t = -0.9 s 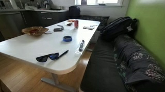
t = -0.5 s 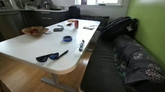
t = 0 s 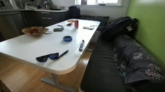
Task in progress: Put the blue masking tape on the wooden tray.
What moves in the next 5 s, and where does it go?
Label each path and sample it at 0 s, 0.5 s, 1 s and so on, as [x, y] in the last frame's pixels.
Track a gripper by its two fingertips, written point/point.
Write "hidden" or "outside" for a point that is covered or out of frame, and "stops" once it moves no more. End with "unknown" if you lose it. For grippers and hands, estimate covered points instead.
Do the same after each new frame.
gripper: outside [62, 11]/[53, 10] [71, 25]/[62, 25] [66, 30]/[59, 29] [66, 27]/[59, 27] [67, 30]/[60, 28] [67, 27]/[59, 27] [67, 27]/[61, 27] [63, 30]/[56, 30] [62, 31]/[56, 30] [67, 30]/[61, 28]

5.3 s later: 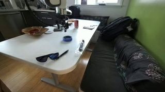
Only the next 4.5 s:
blue masking tape roll: [68, 39] [68, 39] [67, 39] [63, 36] [57, 29] [50, 24] [46, 24] [41, 25] [38, 26] [38, 30]
gripper: [65, 32]/[59, 29] [67, 36]/[60, 34] [65, 38]/[61, 37] [63, 38]/[62, 37] [60, 28]/[59, 28] [46, 23]/[45, 23] [44, 23]/[43, 22] [39, 23]/[38, 23] [34, 25]/[33, 24] [39, 27]/[36, 26]

